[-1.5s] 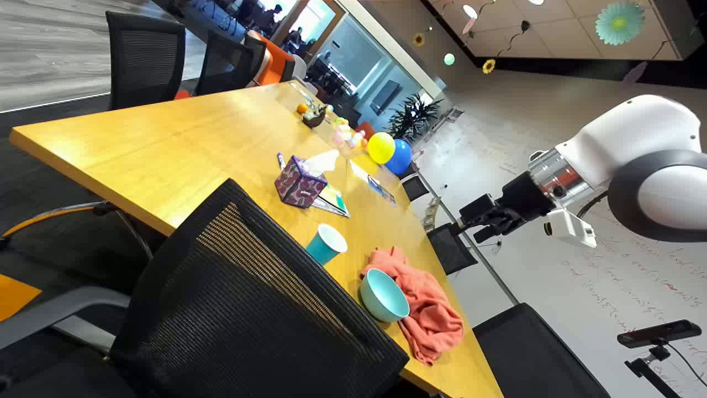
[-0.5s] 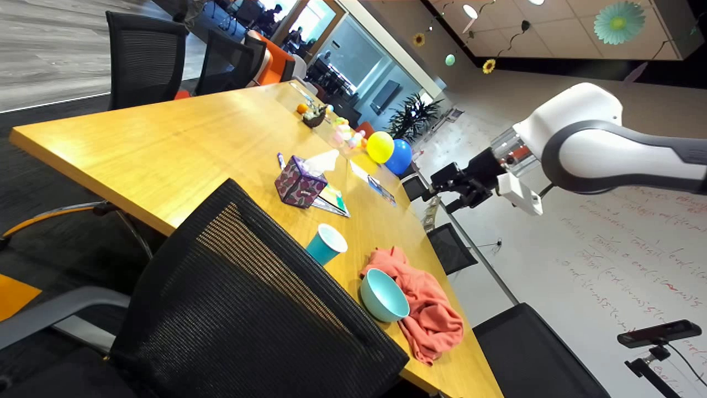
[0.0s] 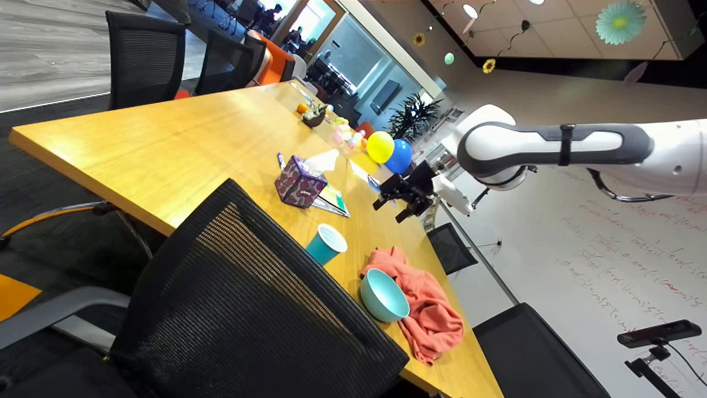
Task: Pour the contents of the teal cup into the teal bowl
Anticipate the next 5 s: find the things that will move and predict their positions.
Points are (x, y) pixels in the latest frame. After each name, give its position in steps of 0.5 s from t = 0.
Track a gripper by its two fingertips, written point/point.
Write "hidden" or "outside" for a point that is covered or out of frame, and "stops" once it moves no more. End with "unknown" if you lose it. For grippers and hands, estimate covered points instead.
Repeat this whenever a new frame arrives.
teal cup: (325, 245) (325, 245) (325, 245) (325, 245) (324, 245) (323, 243) (332, 240) (368, 235) (394, 232) (400, 240) (417, 255)
gripper: (396, 220)/(375, 208) (376, 225)/(355, 215) (372, 236)/(350, 224) (359, 242)/(339, 230) (348, 249)/(333, 241) (338, 247)/(335, 245) (340, 239)/(339, 238) (382, 227)/(381, 226) (410, 231)/(408, 230) (413, 235)/(411, 235) (436, 254)/(434, 254)

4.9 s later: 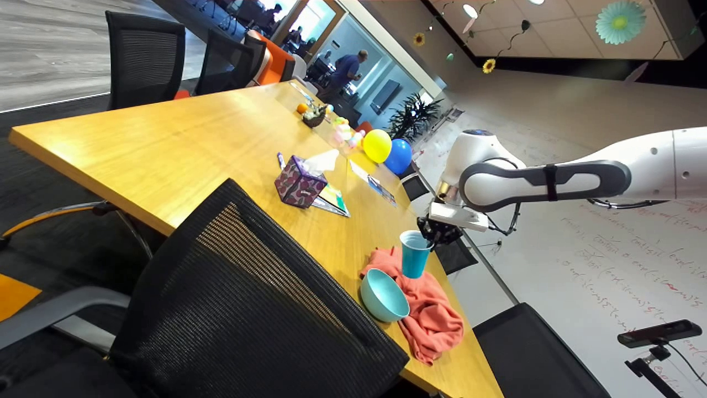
teal cup: (415, 253) (421, 260) (427, 267) (432, 275) (433, 281) (434, 286) (435, 291) (434, 292) (441, 290) (444, 285) (446, 279)
small dark and white pieces: hidden hidden hidden hidden hidden hidden (416, 287) (392, 298) (385, 297) stops
gripper: (429, 249)/(427, 249) (449, 261)/(448, 261) (442, 263)/(440, 263) (442, 263)/(441, 264) (440, 271)/(438, 271) (441, 277)/(440, 278) (440, 277)/(439, 278) (436, 278)/(435, 279) (441, 276)/(439, 277) (442, 270)/(441, 271) (443, 265)/(442, 266)

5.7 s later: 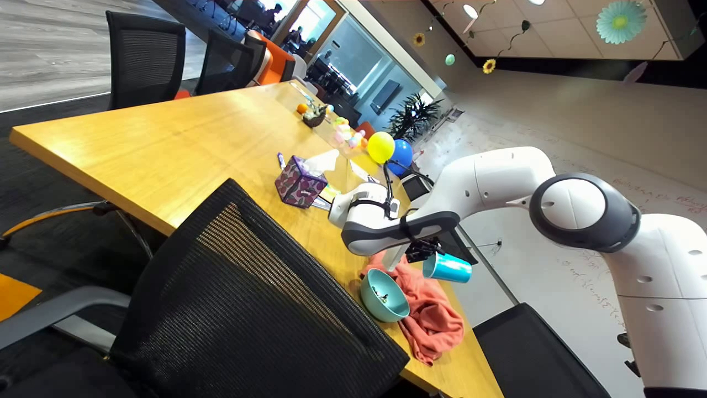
teal cup: (447, 268) (452, 254) (423, 238) (388, 223) (358, 216) (343, 231) (340, 249) stops
gripper: (443, 255)/(442, 256) (456, 239)/(455, 240) (441, 226)/(439, 227) (404, 217)/(402, 217) (373, 211)/(371, 210) (356, 233)/(355, 233) (356, 246)/(354, 245) (353, 245)/(352, 245) (348, 244)/(345, 244) (355, 238)/(341, 238) (379, 229)/(361, 229)

